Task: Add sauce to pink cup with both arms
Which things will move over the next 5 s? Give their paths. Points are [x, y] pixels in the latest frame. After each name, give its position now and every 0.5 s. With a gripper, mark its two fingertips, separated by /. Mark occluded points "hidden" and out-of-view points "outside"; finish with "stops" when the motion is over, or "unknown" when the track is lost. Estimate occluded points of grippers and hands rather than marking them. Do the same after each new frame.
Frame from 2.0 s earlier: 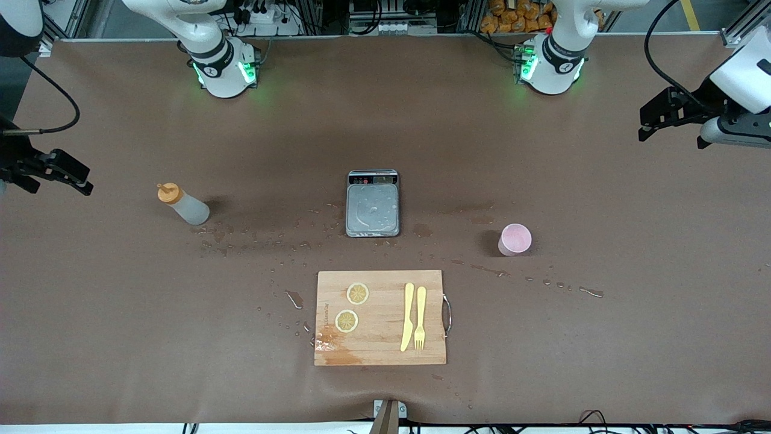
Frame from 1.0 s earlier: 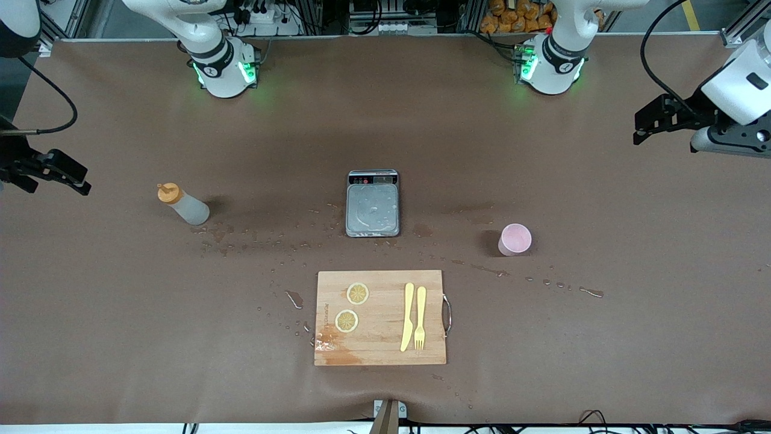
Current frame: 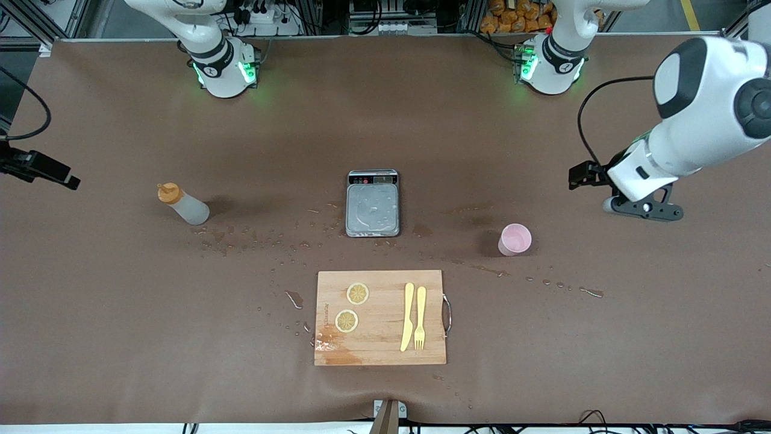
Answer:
pink cup: [514, 240] [514, 240] [514, 240] [514, 240] [514, 240] [495, 241] [439, 221] [379, 193] hidden hidden hidden
robot's left gripper: [572, 186]/[611, 193] [540, 215]/[576, 221] [525, 231]/[559, 237] [517, 233]/[549, 239] [519, 235]/[529, 237] [522, 246]/[524, 246] [454, 221]/[455, 221] [392, 187]/[393, 187] [393, 192]/[394, 192] [384, 195]/[386, 195] [371, 203]/[394, 205]
robot's right gripper: [36, 178]/[76, 185] [59, 166]/[83, 192] [72, 167]/[72, 202] [106, 179]/[104, 214] [136, 185]/[133, 219] [155, 191]/[153, 222] [164, 190]/[163, 220] [175, 191]/[175, 220] [183, 191]/[185, 220] [187, 194]/[188, 217] [190, 197]/[191, 215]

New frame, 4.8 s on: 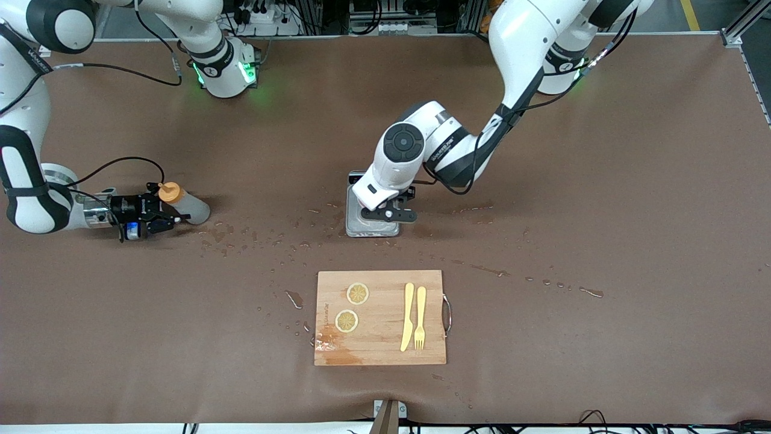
sauce bottle with orange cap: [184, 205] [186, 208] [194, 211] [214, 209] [235, 200] [273, 193] [295, 187] hidden [317, 188] [318, 189] hidden
robot's left gripper: [377, 198]/[388, 199] [388, 212]/[426, 213] [480, 228]/[522, 229] [557, 202]/[604, 204] [596, 172]/[646, 174] [593, 157]/[645, 160] [599, 147]/[651, 150] [597, 145]/[649, 147] [609, 148]/[661, 149] [612, 151]/[664, 152] [614, 153]/[666, 154]
robot's right gripper: [188, 195]/[189, 215] [192, 198]/[193, 217] [192, 204]/[194, 224] [218, 199]/[218, 220] [235, 190]/[235, 213] [266, 183]/[265, 205] [279, 174]/[276, 194] [295, 176]/[292, 195] [301, 177]/[298, 196] [304, 180]/[302, 196] [305, 183]/[304, 198]

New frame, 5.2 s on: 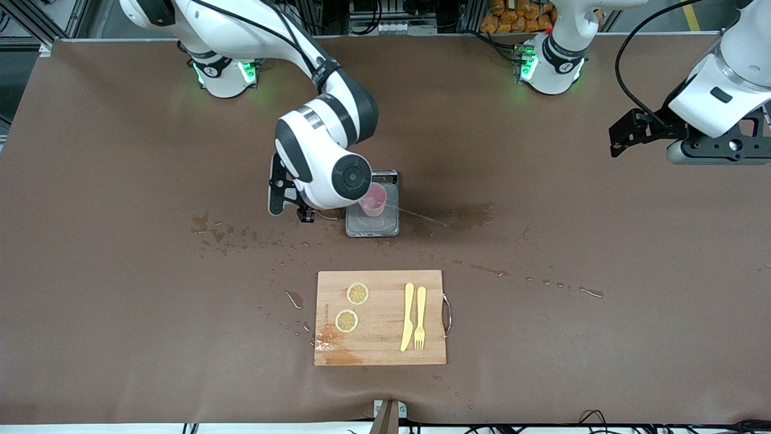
sauce bottle with orange cap: hidden hidden [275, 189] [232, 188] [182, 188] [182, 195] [182, 199] stops
robot's left gripper: [614, 153]/[666, 154] [629, 159]/[680, 159] [644, 160]/[695, 161] [625, 158]/[677, 159] [622, 158]/[674, 158] [620, 157]/[671, 157] [619, 157]/[671, 158] [614, 155]/[666, 157] [610, 153]/[662, 156] [599, 150]/[651, 155] [604, 152]/[656, 155]
robot's right gripper: [299, 186]/[298, 201] [287, 186]/[286, 201] [261, 184]/[260, 200] [229, 183]/[230, 199] [182, 183]/[183, 198] [187, 191]/[188, 204] [185, 194]/[186, 206] [176, 194]/[177, 220] [134, 195]/[139, 225] [108, 196]/[124, 224] [105, 196]/[127, 223]

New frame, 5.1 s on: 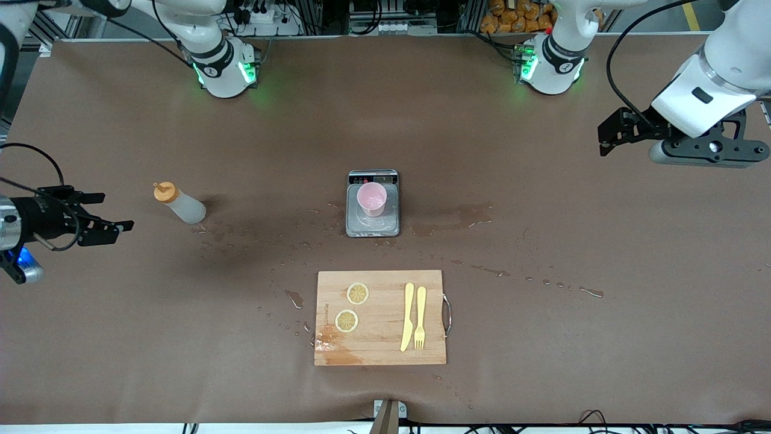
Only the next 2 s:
robot's right gripper: [105, 198]/[131, 223] [65, 200]/[103, 210] [17, 199]/[69, 196] stops

